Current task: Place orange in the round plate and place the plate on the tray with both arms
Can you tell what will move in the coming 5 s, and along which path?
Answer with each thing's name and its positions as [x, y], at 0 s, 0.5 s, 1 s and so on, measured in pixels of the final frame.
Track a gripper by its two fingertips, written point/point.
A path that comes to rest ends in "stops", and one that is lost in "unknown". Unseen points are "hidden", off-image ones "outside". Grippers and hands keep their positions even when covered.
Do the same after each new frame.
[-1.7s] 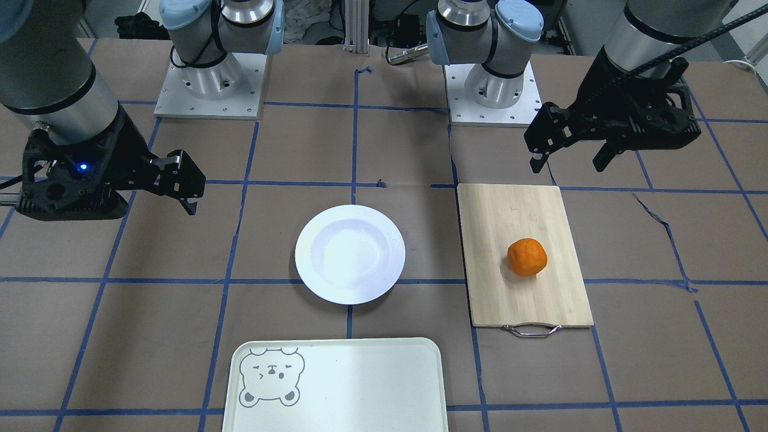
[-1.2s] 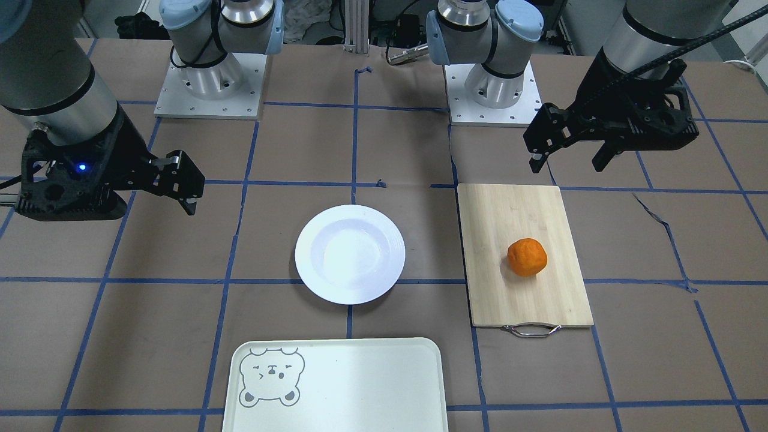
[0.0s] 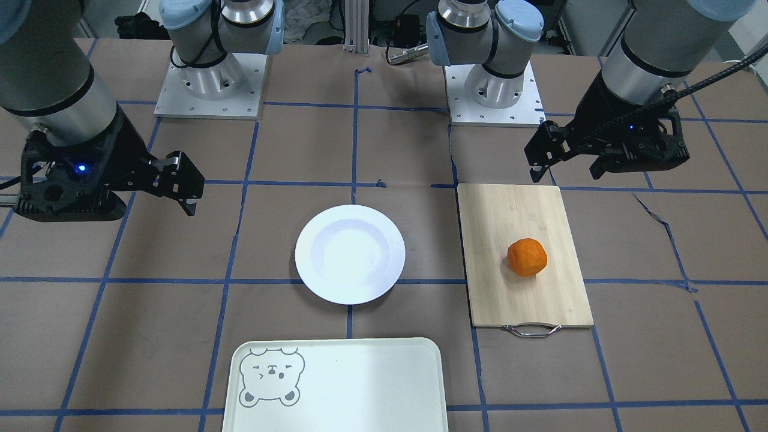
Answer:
orange: [527, 257] [527, 257] [527, 257] [527, 257] [527, 257] [526, 257] [518, 257] [487, 260] [455, 263] [401, 254] [355, 246]
robot's left gripper: [590, 173]/[536, 176] [584, 173]/[531, 177] [582, 175]/[529, 178] [571, 204]/[523, 209] [566, 228]/[524, 235] [553, 247]/[514, 254] [543, 259]/[507, 266] [537, 266]/[509, 274] [471, 265]/[442, 277] [395, 254]/[367, 267] [367, 247]/[339, 259]

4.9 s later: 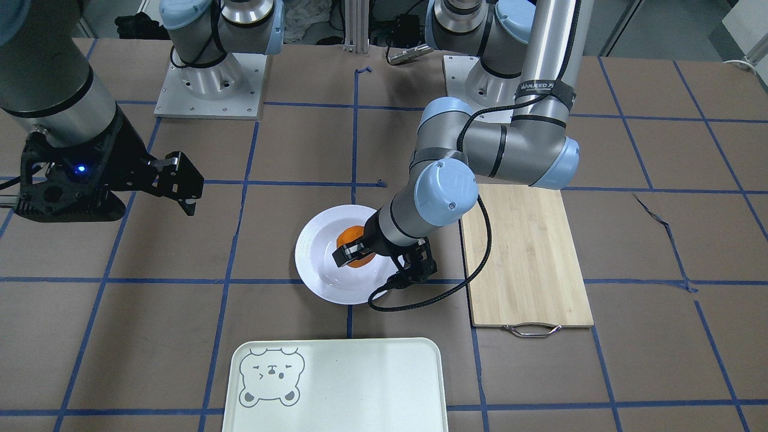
orange: [355, 246] [353, 249] [351, 251] [350, 257] [350, 263] [350, 268] [350, 268] [351, 268] [353, 268] [355, 268] [360, 279]
robot's left gripper: [372, 248]/[344, 261] [370, 248]/[333, 263] [446, 269]/[402, 281] [555, 239]/[505, 256] [597, 210]/[545, 226] [607, 189]/[553, 199] [604, 185]/[550, 193] [605, 185]/[550, 193] [606, 184]/[551, 191] [602, 178]/[546, 183] [603, 177]/[546, 179]
robot's right gripper: [191, 210]/[124, 212] [203, 214]/[140, 217] [240, 222]/[185, 227] [282, 246]/[240, 250] [307, 248]/[271, 253] [323, 250]/[288, 254] [332, 251]/[297, 254] [335, 250]/[304, 253] [337, 250]/[314, 252] [330, 252]/[323, 252] [329, 256]/[325, 257]

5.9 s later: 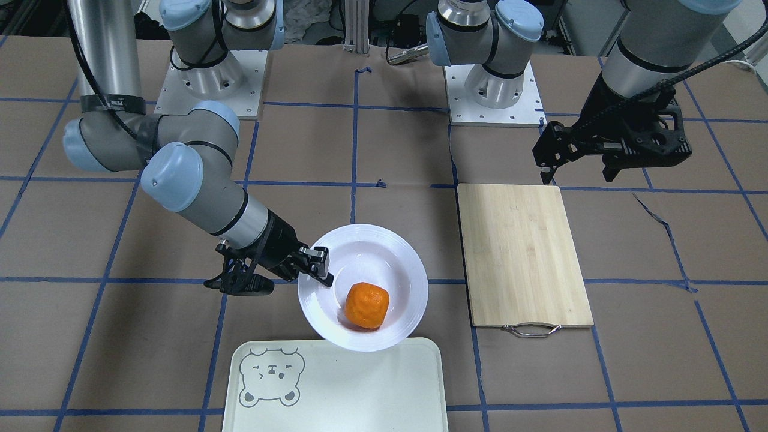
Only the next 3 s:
orange: [367, 305] [364, 351] [360, 397] [354, 413] [347, 415] stops
white round plate: [362, 287] [356, 333] [349, 379] [342, 396] [336, 401] stops
robot's right gripper: [330, 281]/[328, 281] [321, 363]/[319, 363] [317, 391]/[314, 390] [294, 402]/[282, 398] [246, 395]/[201, 386] [225, 279]/[165, 272] [213, 199]/[147, 198]

